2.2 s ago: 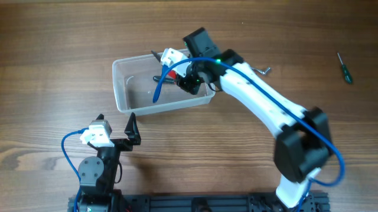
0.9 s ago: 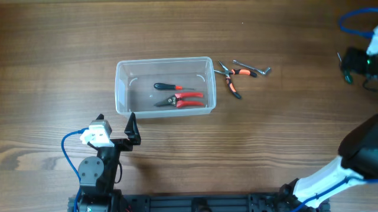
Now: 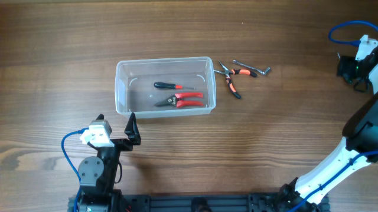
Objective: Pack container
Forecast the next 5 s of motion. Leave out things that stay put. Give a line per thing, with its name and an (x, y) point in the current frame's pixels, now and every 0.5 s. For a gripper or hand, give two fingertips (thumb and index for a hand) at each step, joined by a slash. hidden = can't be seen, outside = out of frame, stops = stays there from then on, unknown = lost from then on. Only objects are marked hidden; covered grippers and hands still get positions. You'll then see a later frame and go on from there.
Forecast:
green screwdriver: (345, 69) (343, 70) (342, 71) hidden hidden (174, 101) stops
orange and black pliers: (234, 78) (234, 78) (234, 78) hidden hidden (234, 78) (234, 78) hidden hidden hidden (162, 81)
right gripper: (341, 71)/(350, 69) (340, 74)/(346, 72) (323, 76)/(327, 75) (238, 79)/(241, 76) (181, 89)/(185, 84) (213, 69)/(218, 61) (241, 65)/(243, 55) (242, 73)/(241, 64) (240, 69)/(239, 62) (238, 65)/(238, 60) (189, 82)/(192, 77)

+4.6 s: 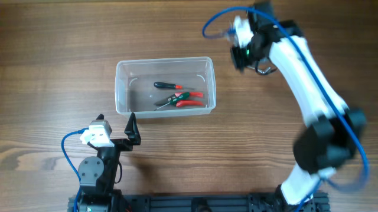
orange and black pliers: hidden (162, 81) (160, 88) (158, 96) stops
right gripper: (238, 64)/(237, 60) (177, 87)/(181, 82) (201, 69)/(204, 61) (247, 41)/(246, 31) (252, 59)/(254, 52) (250, 69)/(253, 63) (249, 70)/(251, 66) (255, 69)/(258, 66) (209, 57)/(212, 55) (197, 57)/(208, 50) (198, 59)/(217, 49)

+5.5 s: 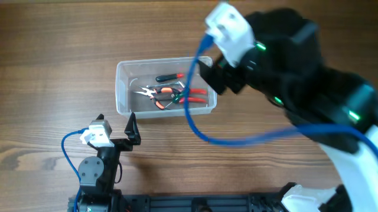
right gripper: (199, 61)/(227, 47) (269, 61)/(321, 38) (275, 85)/(324, 61) (246, 121)/(279, 100) (250, 119)/(283, 102) (252, 117)/(286, 104) stops

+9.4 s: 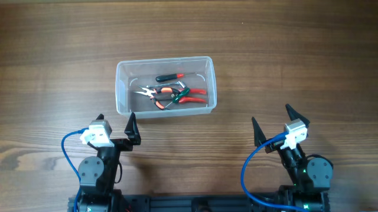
clear plastic container: (166, 87) (166, 87) (166, 87) (166, 87) (178, 84) (241, 75) (265, 75) (268, 75) (270, 75) (271, 75) (282, 71)
red-handled snips: (182, 96) (182, 96) (182, 96) (183, 95) (195, 93) (252, 83) (273, 83) (276, 82) (278, 81) (280, 80) (291, 96)
black and red screwdriver: (175, 76) (175, 76) (175, 76) (175, 76) (186, 74) (242, 65) (264, 65) (266, 65) (266, 64) (266, 63) (260, 97)
green screwdriver: (177, 98) (177, 98) (177, 98) (177, 98) (189, 95) (247, 85) (268, 86) (271, 86) (273, 86) (274, 87) (282, 87)
orange and black pliers: (157, 95) (157, 95) (157, 95) (157, 95) (169, 93) (227, 84) (247, 83) (249, 81) (250, 80) (250, 78) (257, 84)
silver L-shaped socket wrench: (166, 85) (166, 85) (166, 85) (166, 85) (177, 82) (233, 73) (256, 73) (259, 72) (260, 70) (262, 68) (265, 92)
human hand: outside outside (267, 84)/(265, 75) (242, 91)/(242, 83) (221, 97)/(222, 91) (284, 84)/(281, 80) (286, 82)/(278, 67) (292, 75)/(285, 59) (304, 66)/(301, 52) (317, 58)/(317, 46) (329, 73)/(330, 59)

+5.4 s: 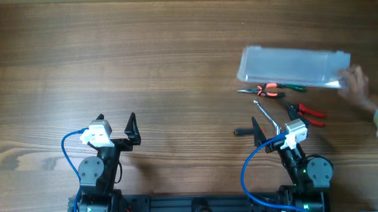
clear plastic container: (294, 67) (222, 53) (138, 85) (137, 86) stops
red-handled snips: (303, 112) (303, 112) (303, 112) (303, 112) (303, 112) (303, 112) (303, 112) (300, 106) (297, 102) stops
black and red screwdriver: (254, 131) (259, 148) (264, 155) (257, 143) (251, 134) (251, 131) (251, 131) (249, 112) (248, 108) stops
green screwdriver: (291, 87) (289, 86) hidden hidden (291, 86) hidden (289, 83) (286, 76) stops
orange and black pliers: (263, 91) (263, 91) (263, 91) (262, 86) (260, 82) (260, 82) (249, 82) stops
silver L-shaped socket wrench: (268, 117) (268, 117) (268, 117) (263, 108) (260, 101) (260, 101) (254, 102) stops
human hand: (340, 90)/(340, 72) (275, 53)/(272, 39) (194, 82)/(182, 64) (230, 93)/(224, 73) (262, 99)/(258, 80) (273, 88)/(269, 77) (246, 134)/(236, 114) (266, 101)/(264, 82) (298, 101)/(303, 84) outside outside

